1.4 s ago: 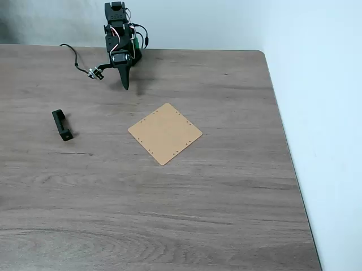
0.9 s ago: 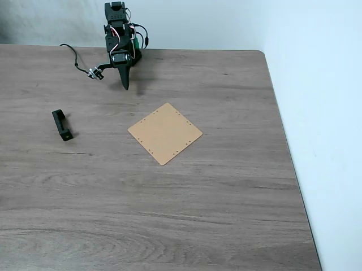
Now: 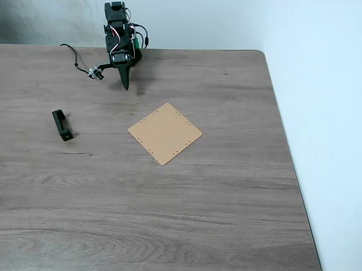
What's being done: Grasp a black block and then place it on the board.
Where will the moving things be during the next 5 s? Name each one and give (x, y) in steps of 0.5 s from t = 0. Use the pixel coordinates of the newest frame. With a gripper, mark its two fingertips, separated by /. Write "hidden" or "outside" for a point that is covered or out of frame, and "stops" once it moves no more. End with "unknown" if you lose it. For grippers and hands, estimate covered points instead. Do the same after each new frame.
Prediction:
gripper: (126, 92)/(126, 92) (126, 92)/(126, 92) (126, 92)/(126, 92) (117, 92)/(117, 92) (101, 84)/(101, 84) (80, 88)/(80, 88) (60, 100)/(66, 102) (53, 107)/(68, 110) (44, 116)/(59, 118) (42, 121)/(56, 123) (45, 126)/(56, 127)

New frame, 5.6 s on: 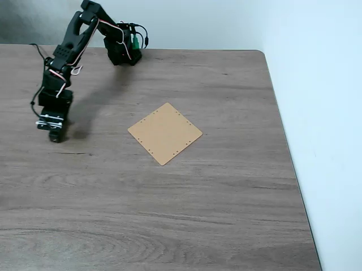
black handle-shaped block: (58, 126) (100, 113) (138, 112) (149, 120) (159, 123) (163, 126) stops
gripper: (55, 126)/(55, 126) (99, 114)/(99, 114) (139, 111)/(139, 111) (150, 120)/(150, 120) (160, 123)/(160, 123) (161, 123)/(167, 124) (150, 112)/(155, 112) (120, 93)/(120, 93) (119, 87)/(119, 87) (123, 91)/(123, 91) (123, 91)/(123, 91)

